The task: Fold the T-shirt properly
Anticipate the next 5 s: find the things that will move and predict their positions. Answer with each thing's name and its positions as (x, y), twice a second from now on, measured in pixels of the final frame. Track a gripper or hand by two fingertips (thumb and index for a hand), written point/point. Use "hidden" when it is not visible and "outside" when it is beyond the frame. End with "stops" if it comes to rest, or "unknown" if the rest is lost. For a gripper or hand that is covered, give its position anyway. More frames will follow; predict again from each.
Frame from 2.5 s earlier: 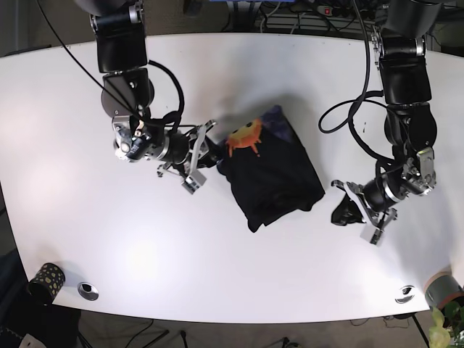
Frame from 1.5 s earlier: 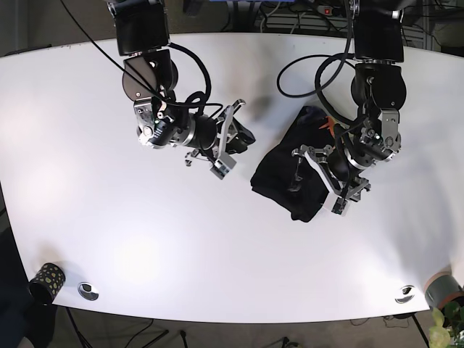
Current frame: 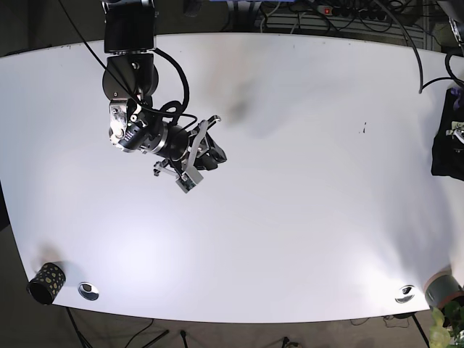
dark blue T-shirt: hidden hidden hidden hidden hidden hidden (7, 243) (12, 304) (265, 265) (248, 222) (234, 202)
hand on the left: outside outside outside outside outside outside outside outside outside (113, 153)/(120, 138) (116, 141)/(128, 123)
robot's left gripper: outside/(452, 143) outside/(455, 177) (403, 221)/(374, 215) (359, 167)/(329, 161) (349, 85)/(317, 79) (346, 9)/(314, 7) outside outside (329, 4)/(306, 5) (326, 14)/(303, 15) (328, 16)/(305, 16)
robot's right gripper: (219, 160)/(212, 166) (210, 164)/(203, 170) (182, 180)/(174, 186) (137, 157)/(128, 159) (131, 93)/(122, 95) (137, 23)/(128, 25) outside outside (164, 12)/(157, 12) (171, 23)/(164, 24) (176, 25)/(169, 26)

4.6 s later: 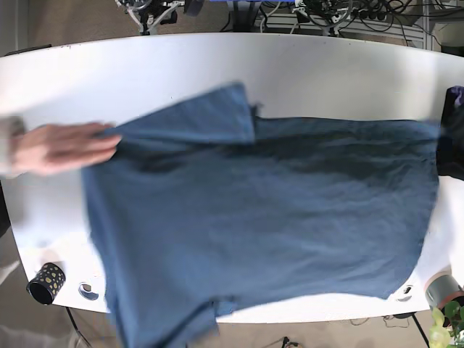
dark blue T-shirt: (244, 213) (231, 199) (218, 184) (208, 178) stops
hand on the left: (113, 153)/(120, 138) (117, 138)/(130, 119) (121, 123)/(140, 99) (119, 112)/(139, 85) (99, 146)/(120, 120) (81, 189)/(104, 173) (73, 208)/(88, 195) (67, 223)/(75, 213) outside outside outside
hand on the right: outside outside (160, 270)/(167, 278) (147, 312)/(165, 334) (141, 272)/(165, 293) (97, 295)/(122, 310) (56, 314)/(72, 324) (23, 328)/(32, 336) outside outside outside
robot's left gripper: (327, 15)/(305, 15) (328, 15)/(306, 16) (333, 5)/(310, 4) outside outside (374, 17)/(343, 16) (382, 61)/(351, 62) (383, 80)/(355, 83) (379, 88)/(351, 91) (380, 98)/(351, 101) (379, 98)/(350, 101)
robot's right gripper: (172, 25)/(165, 25) (175, 25)/(169, 26) (174, 3)/(167, 4) outside outside (149, 2)/(140, 5) (140, 51)/(131, 53) (128, 84)/(108, 86) (81, 89)/(66, 86) (94, 74)/(82, 68) (111, 70)/(100, 64)

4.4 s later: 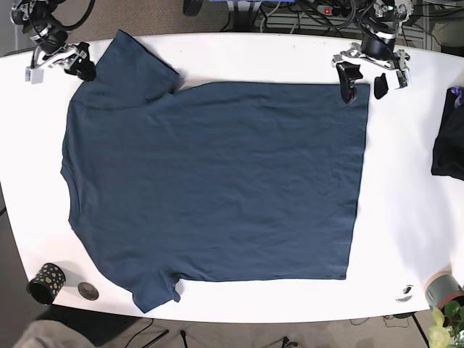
black printed T-shirt: (451, 136) (451, 136) (451, 136) (451, 136) (452, 139) (457, 150) hidden hidden hidden hidden hidden
dark blue T-shirt: (207, 179) (207, 179) (207, 179) (207, 179) (207, 179) (207, 179) (207, 177) (207, 175) (212, 172) (222, 168) (233, 163)
hand on the right: outside outside (360, 300)/(379, 288) (400, 214)/(412, 207) (441, 150)/(451, 142) (461, 189)/(463, 181) outside outside outside outside outside
robot's left gripper: (379, 94)/(351, 97) (379, 99)/(351, 102) (379, 102)/(351, 105) (392, 102)/(368, 110) (384, 86)/(362, 95) (371, 100)/(349, 108) (363, 101)/(350, 107) (353, 99)/(353, 99) (374, 83)/(374, 83) (400, 67)/(400, 67) (399, 121)/(399, 121)
robot's right gripper: (88, 78)/(76, 72) (112, 70)/(101, 64) (124, 71)/(111, 66) (120, 64)/(120, 64) (119, 65)/(118, 65) (119, 65)/(119, 65) (119, 65)/(119, 65) (117, 66)/(117, 66) (117, 61)/(117, 61) (125, 50)/(124, 50) (123, 97)/(123, 97)

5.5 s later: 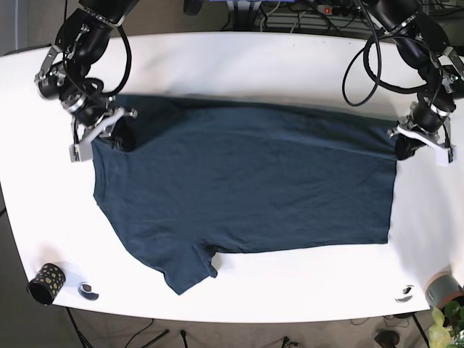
dark blue T-shirt: (235, 183) (236, 188) (236, 190) (236, 190) (236, 190) (237, 190) (237, 190) (243, 176) (253, 154) (263, 131) (263, 130)
robot's left gripper: (404, 157)/(404, 157) (405, 172)/(404, 172) (399, 187)/(398, 188) (408, 185)/(381, 190) (416, 161)/(387, 160) (411, 159)/(380, 155) (403, 157)/(374, 152) (392, 150)/(391, 150) (419, 116)/(418, 115) (437, 97)/(428, 95) (443, 121)/(417, 115)
robot's right gripper: (128, 147)/(128, 147) (130, 174)/(129, 174) (128, 186)/(128, 186) (120, 179)/(98, 178) (106, 143)/(82, 144) (112, 135)/(86, 137) (117, 134)/(97, 135) (111, 129)/(108, 130) (114, 98)/(111, 98) (126, 72)/(117, 75) (133, 87)/(102, 94)

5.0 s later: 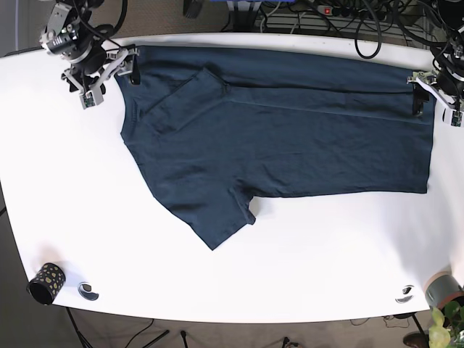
robot's left gripper: (443, 121)/(417, 115) (427, 160)/(400, 153) (423, 188)/(397, 183) (424, 186)/(397, 181) (434, 180)/(408, 180) (440, 180)/(412, 187) (438, 181)/(411, 190) (423, 187)/(423, 187) (422, 193)/(421, 193) (423, 186)/(422, 186) (422, 182)/(421, 182)
robot's right gripper: (133, 87)/(102, 94) (141, 145)/(112, 153) (147, 188)/(122, 193) (167, 198)/(145, 201) (186, 197)/(165, 200) (176, 195)/(172, 196) (176, 195)/(172, 196) (175, 195)/(172, 196) (175, 207)/(171, 208) (172, 202)/(158, 208) (171, 207)/(146, 211)

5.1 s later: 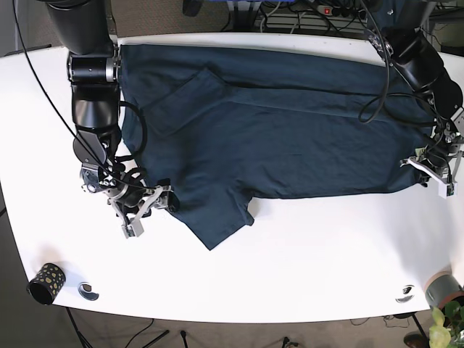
dark blue T-shirt: (262, 130) (262, 130) (264, 130) (265, 129) (266, 128) (266, 126) (266, 124) (265, 124) (265, 124) (264, 116) (261, 104)
robot's left gripper: (421, 183)/(421, 183) (421, 180)/(420, 180) (421, 181)/(420, 181) (428, 191)/(428, 191) (433, 191)/(433, 191) (442, 177)/(442, 177) (441, 174)/(441, 175) (441, 175)/(440, 175) (442, 178)/(441, 178) (443, 178)/(442, 178) (434, 153)/(434, 153)
robot's right gripper: (175, 208)/(150, 212) (194, 207)/(170, 211) (180, 208)/(180, 208) (176, 222)/(176, 222) (164, 215)/(164, 216) (160, 202)/(159, 202) (180, 203)/(145, 212) (180, 204)/(166, 208) (169, 210)/(169, 210) (160, 194)/(159, 194) (141, 142)/(140, 143)

